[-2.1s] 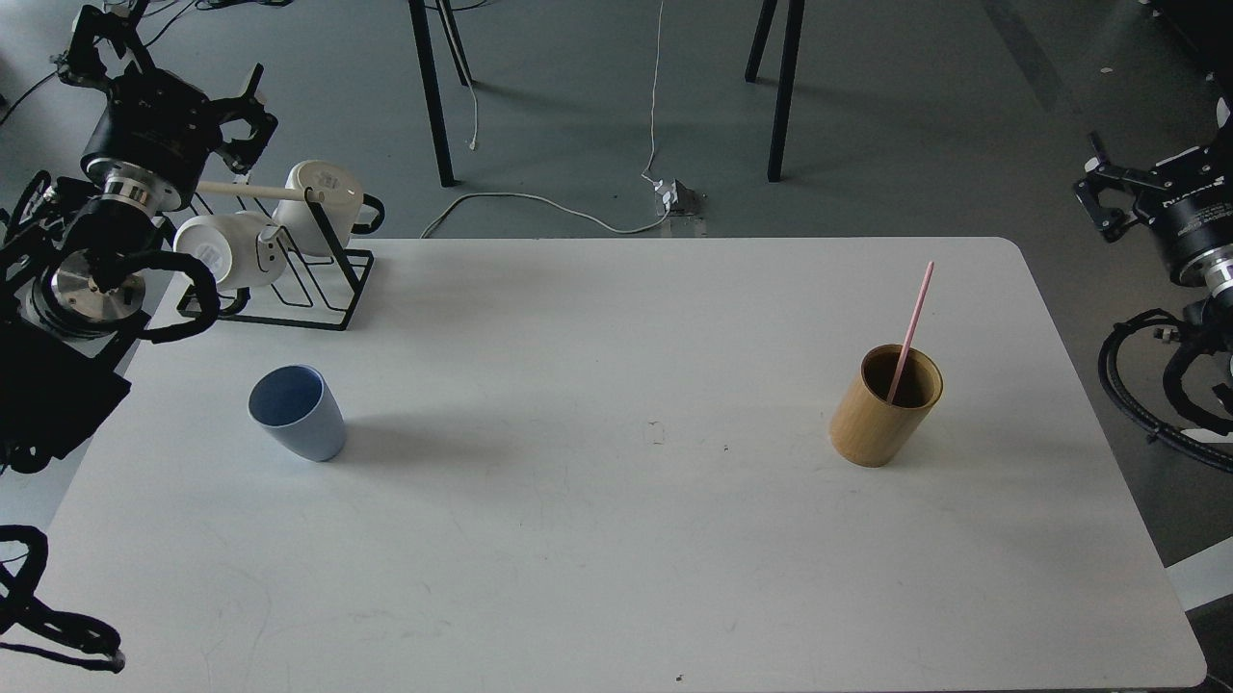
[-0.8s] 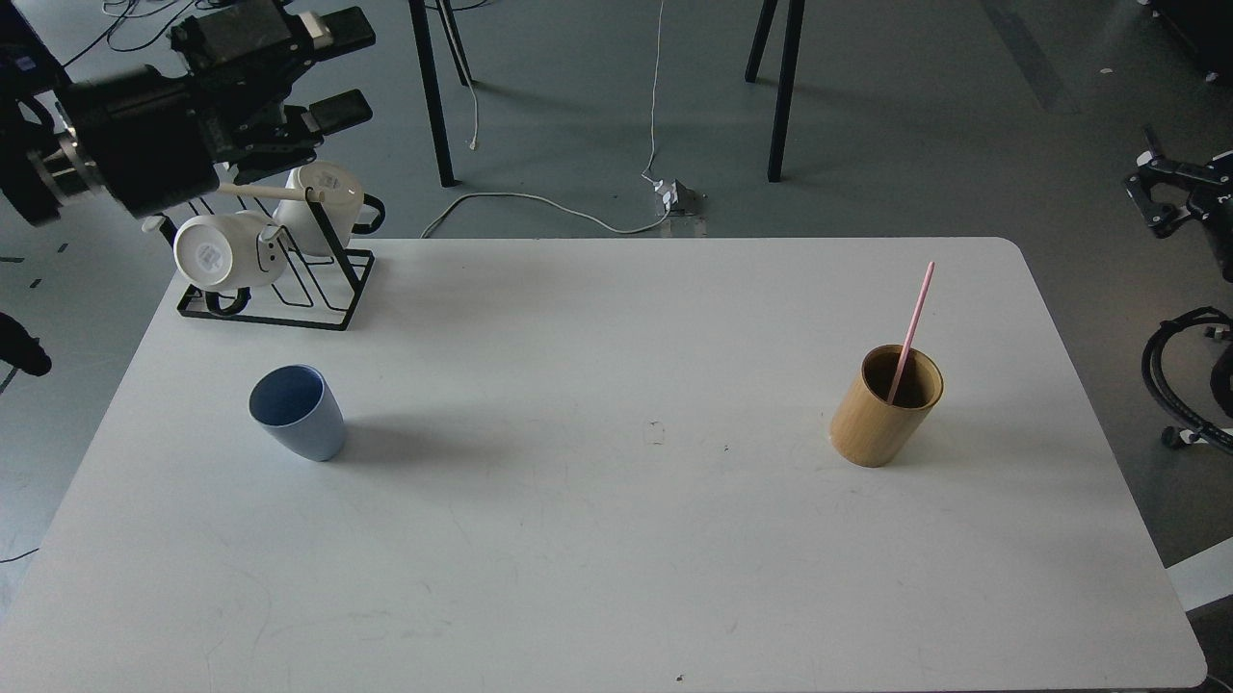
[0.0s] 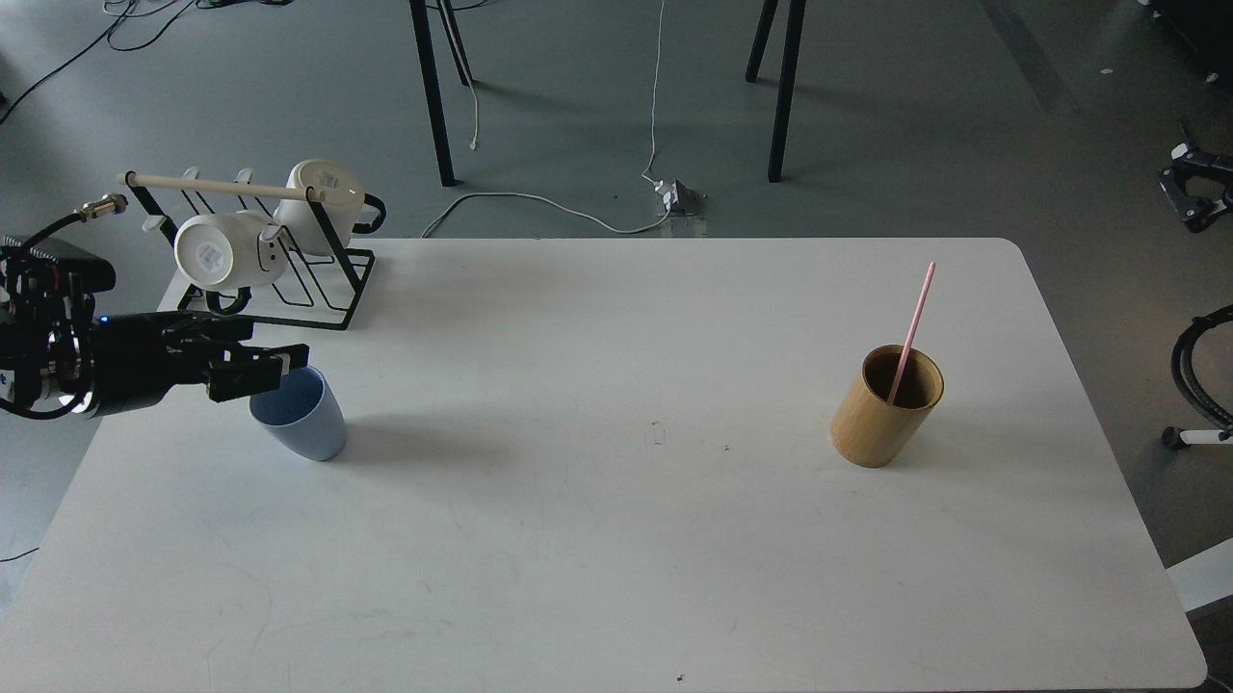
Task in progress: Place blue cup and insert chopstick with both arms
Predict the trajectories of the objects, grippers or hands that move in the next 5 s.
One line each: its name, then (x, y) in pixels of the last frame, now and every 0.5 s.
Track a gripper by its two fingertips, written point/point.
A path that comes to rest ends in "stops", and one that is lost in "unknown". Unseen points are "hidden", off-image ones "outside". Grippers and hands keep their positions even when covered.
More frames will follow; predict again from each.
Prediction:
blue cup: (297, 412) (297, 412) (298, 412) (311, 391) (431, 356) (594, 393) (639, 426) (650, 443) stops
robot's left gripper: (301, 348)/(248, 322) (289, 382)/(241, 357) (284, 377)/(264, 367) (274, 375)/(274, 375) (361, 295)/(361, 295) (585, 345)/(585, 344) (629, 384)/(629, 382) (644, 404)/(640, 396) (641, 402)/(628, 377) (755, 178)/(698, 190) outside/(476, 1)
robot's right gripper: outside/(1194, 115) outside/(1187, 116) outside/(1191, 119) outside/(1192, 119) outside/(1200, 114) outside outside outside outside/(1230, 104) outside outside/(1174, 68)

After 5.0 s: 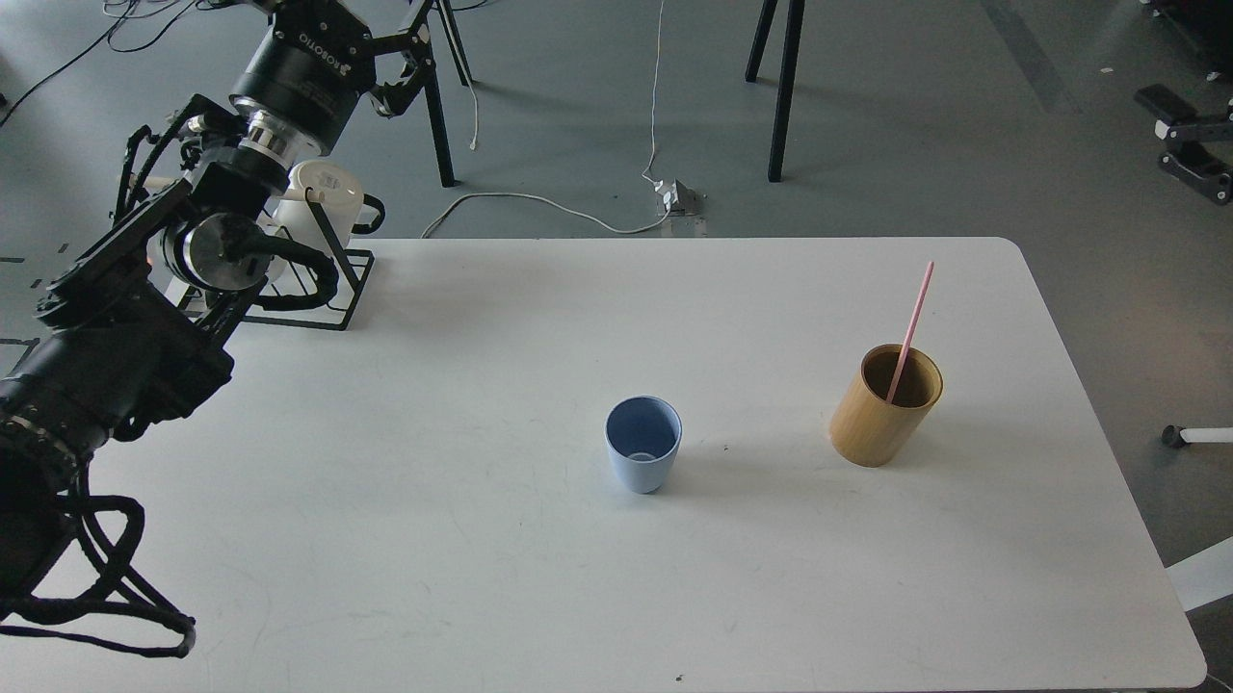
pink chopstick: (904, 354) (904, 354) (904, 354) (902, 353) (909, 338) (973, 244) (828, 184) (680, 316) (664, 347) (661, 371) (652, 391)
robot's left gripper: outside/(469, 2) outside/(309, 58) (222, 11)/(308, 78) (230, 11)/(316, 77) (228, 6)/(314, 73) outside/(311, 66) outside/(312, 58) stops
robot's right gripper: outside/(1170, 70) (1033, 140)/(1061, 196) (920, 296)/(964, 307) (902, 318)/(916, 320) (898, 316)/(900, 316) (1006, 188)/(1008, 188) (838, 131)/(839, 131) (676, 274)/(677, 274) (660, 317)/(661, 317) (651, 342)/(656, 340) (635, 362)/(655, 356)

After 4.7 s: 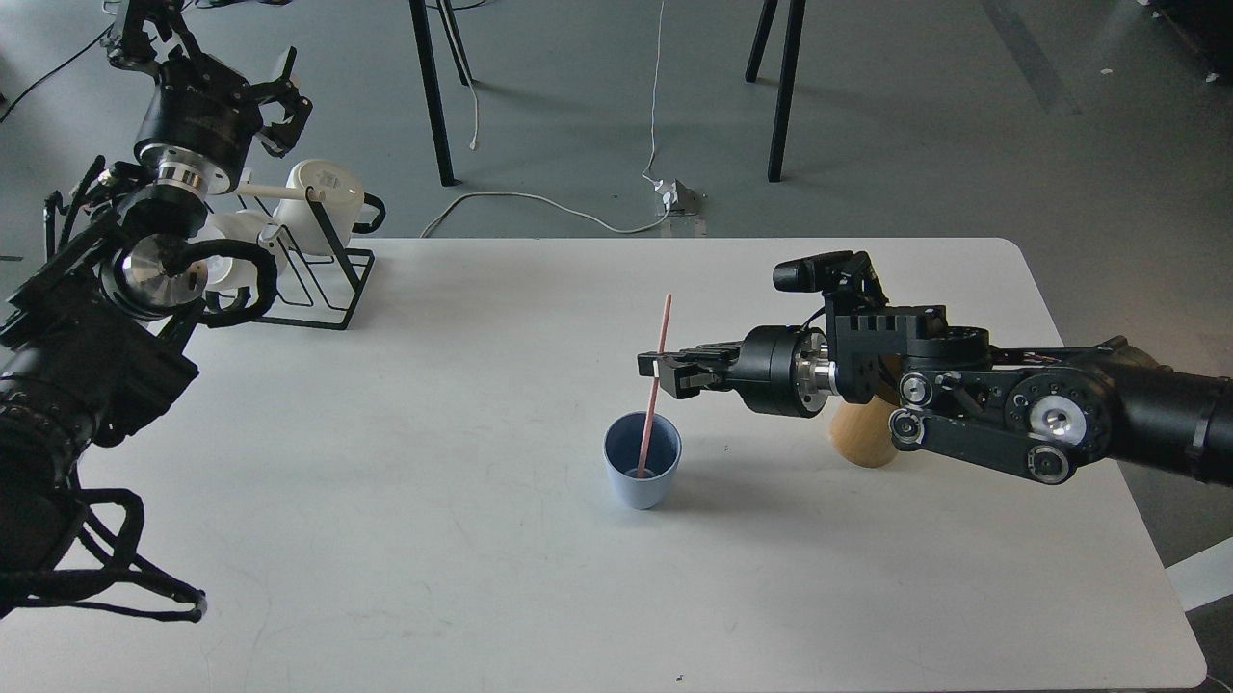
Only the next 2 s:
robot's right gripper: (642, 357)/(647, 355) (635, 358)/(668, 348) (706, 72)/(754, 106) outside outside

